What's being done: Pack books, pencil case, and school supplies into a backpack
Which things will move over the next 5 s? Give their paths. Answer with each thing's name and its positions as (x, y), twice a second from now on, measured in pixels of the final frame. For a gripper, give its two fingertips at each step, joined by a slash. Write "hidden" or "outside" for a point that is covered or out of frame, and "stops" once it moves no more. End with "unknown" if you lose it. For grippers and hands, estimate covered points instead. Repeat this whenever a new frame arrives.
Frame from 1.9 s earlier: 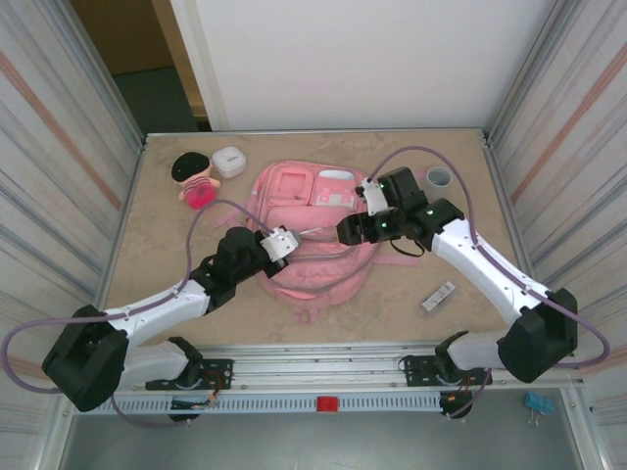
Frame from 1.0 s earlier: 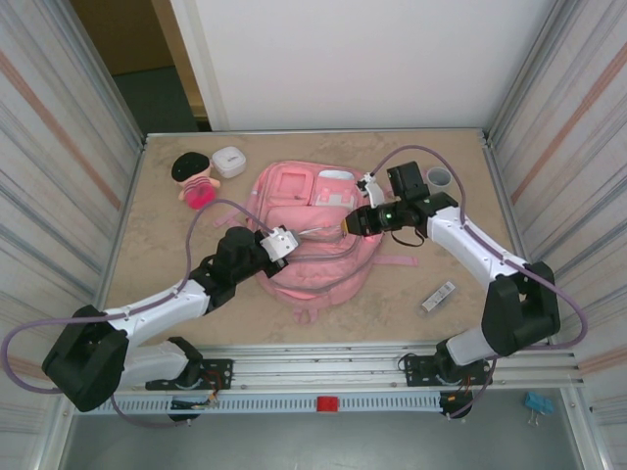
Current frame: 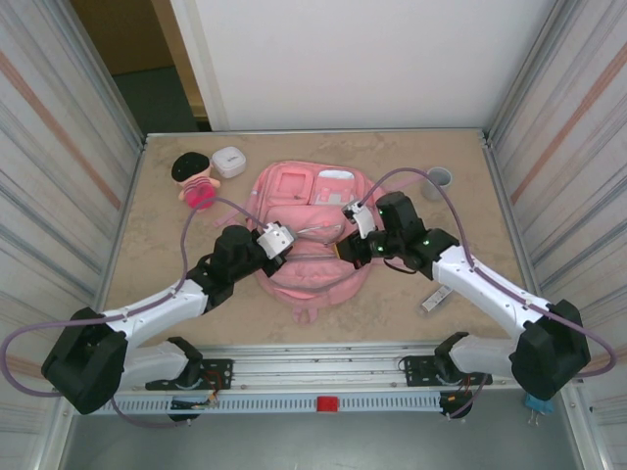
pink backpack: (313, 233) (314, 234) (315, 235) (315, 236) (315, 239) (315, 240) (315, 241) (315, 241) (317, 240) (320, 240) (325, 243)
robot's left gripper: (291, 236)/(292, 237) (294, 240)/(295, 241) (297, 241)/(298, 241) (297, 241)/(298, 241) (297, 245)/(298, 245) (295, 244)/(297, 247) (288, 236)/(302, 244) (294, 256)/(308, 257) (302, 253)/(305, 253) (275, 250)/(275, 250) (291, 255)/(291, 255)
robot's right gripper: (332, 248)/(333, 247) (311, 251)/(311, 251) (313, 241)/(326, 236) (319, 231)/(333, 236) (318, 249)/(332, 231) (319, 245)/(321, 240) (322, 242)/(323, 239) (321, 243)/(322, 241) (323, 243)/(324, 241) (334, 237)/(338, 229) (302, 256)/(308, 234)

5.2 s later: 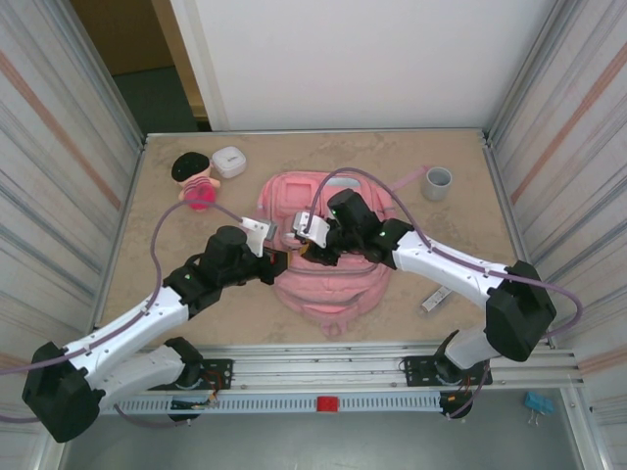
small clear case with white label: (437, 298) (437, 298) (437, 298) (437, 298) (437, 298) (437, 298) (437, 298) (437, 298) (436, 297) (432, 291) (427, 266)
robot's left gripper: (290, 255)/(290, 255) (278, 246)/(279, 246) (282, 241)/(284, 241) (258, 230)/(278, 233) (267, 231)/(289, 239) (303, 235)/(328, 254) (321, 242)/(348, 262) (325, 245)/(352, 265) (325, 245)/(352, 265) (325, 245)/(351, 265) (325, 245)/(339, 278)
robot's right gripper: (300, 249)/(302, 242) (308, 249)/(308, 247) (311, 250)/(311, 248) (312, 255)/(312, 253) (322, 241)/(329, 224) (385, 226)/(404, 221) (418, 233)/(436, 242) (432, 259)/(455, 273) (434, 280)/(456, 296) (432, 281)/(445, 291) (431, 239)/(443, 248)

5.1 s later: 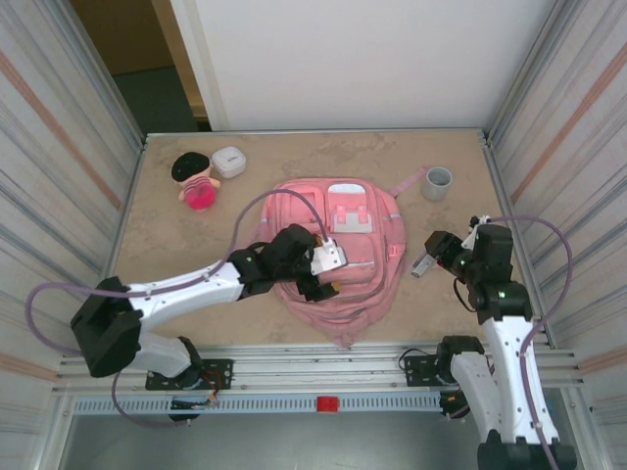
small clear case with white label: (426, 260) (419, 253) (412, 245) (378, 256) (344, 266) (335, 259) (332, 258) (333, 258) (335, 258) (333, 256) (327, 253)
robot's left gripper: (326, 249)/(338, 283) (327, 252)/(335, 281) (325, 248)/(331, 263) (323, 244)/(324, 246) (328, 246)/(329, 248) (329, 246)/(330, 248) (328, 243)/(329, 245) (329, 243)/(330, 245) (331, 240)/(332, 242) stops
robot's right gripper: (431, 237)/(443, 245) (424, 231)/(435, 237) (416, 226)/(428, 230) (366, 245)/(376, 232) (335, 277)/(337, 258) (336, 269)/(335, 252) (337, 266)/(339, 244) (340, 286)/(342, 274) (333, 267)/(338, 261) (317, 269)/(332, 273) (316, 265)/(326, 275)

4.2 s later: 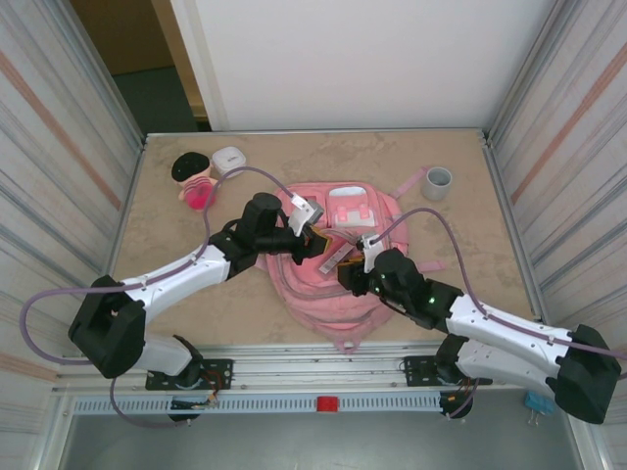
small clear case with white label: (336, 258) (330, 255) (325, 252) (321, 251) hidden hidden hidden hidden hidden hidden hidden
robot's left gripper: (331, 238)/(332, 240) (329, 235)/(331, 237) (328, 238)/(330, 240) (326, 236)/(328, 238) (315, 228)/(331, 243) (279, 238)/(302, 247) (257, 247)/(281, 248) (258, 249)/(280, 250) (272, 250)/(286, 260) (288, 257)/(296, 278) (300, 273)/(301, 275)
robot's right gripper: (336, 266)/(343, 264) (310, 267)/(325, 276) (322, 259)/(327, 264) (331, 254)/(340, 259) (341, 256)/(356, 250) (337, 279)/(346, 256) (329, 289)/(330, 264) (329, 286)/(328, 265) (335, 265)/(335, 262) (341, 258)/(341, 256) (341, 257)/(341, 254)

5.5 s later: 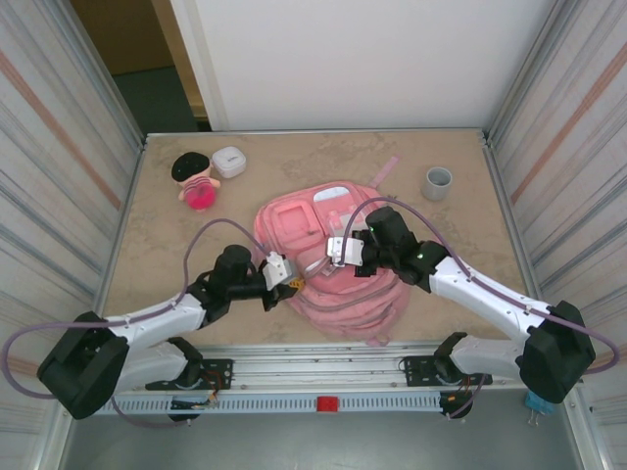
robot's left gripper: (304, 282)/(304, 283) (296, 272)/(296, 273) (295, 273)/(296, 273) (295, 272)/(295, 273) (296, 275)/(296, 276) (302, 285)/(302, 286) (309, 290)/(310, 293) (299, 266)/(306, 290) (306, 266)/(310, 289) (314, 268)/(316, 278) (318, 275)/(318, 277)
robot's right gripper: (338, 252)/(338, 250) (316, 273)/(325, 253) (324, 278)/(343, 276) (331, 273)/(348, 282) (324, 268)/(327, 271) (320, 264)/(321, 265) (314, 264)/(316, 265) (323, 263)/(325, 263) (325, 263)/(327, 263) (324, 263)/(326, 263) (332, 267)/(345, 266)

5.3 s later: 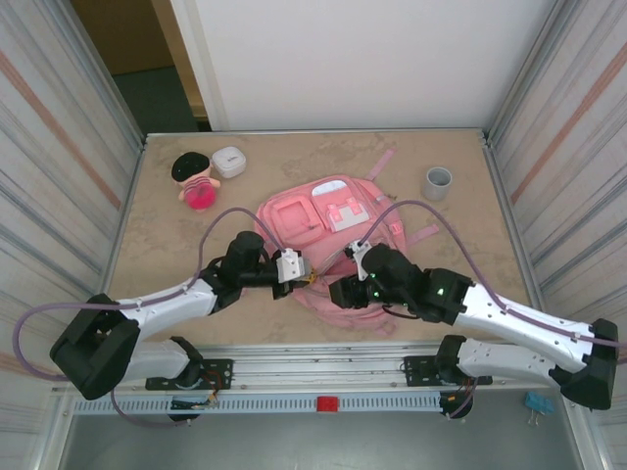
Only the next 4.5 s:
pink backpack: (333, 252) (333, 252) (333, 252) (333, 252) (333, 252) (332, 252) (330, 252) (329, 252) (324, 252) (318, 254)
robot's left gripper: (316, 273)/(316, 274) (319, 272)/(319, 274) (319, 272)/(319, 273) (318, 272)/(318, 273) (317, 273)/(317, 274) (314, 266)/(314, 267) (303, 259)/(307, 275) (326, 267)/(329, 285) (316, 267)/(316, 270) (306, 265)/(309, 285)
robot's right gripper: (329, 288)/(342, 283) (315, 288)/(331, 279) (323, 278)/(333, 274) (326, 278)/(330, 276) (325, 279)/(331, 276) (337, 269)/(339, 268) (348, 274)/(350, 274) (341, 282)/(342, 282) (359, 267)/(360, 267) (341, 283)/(343, 283)

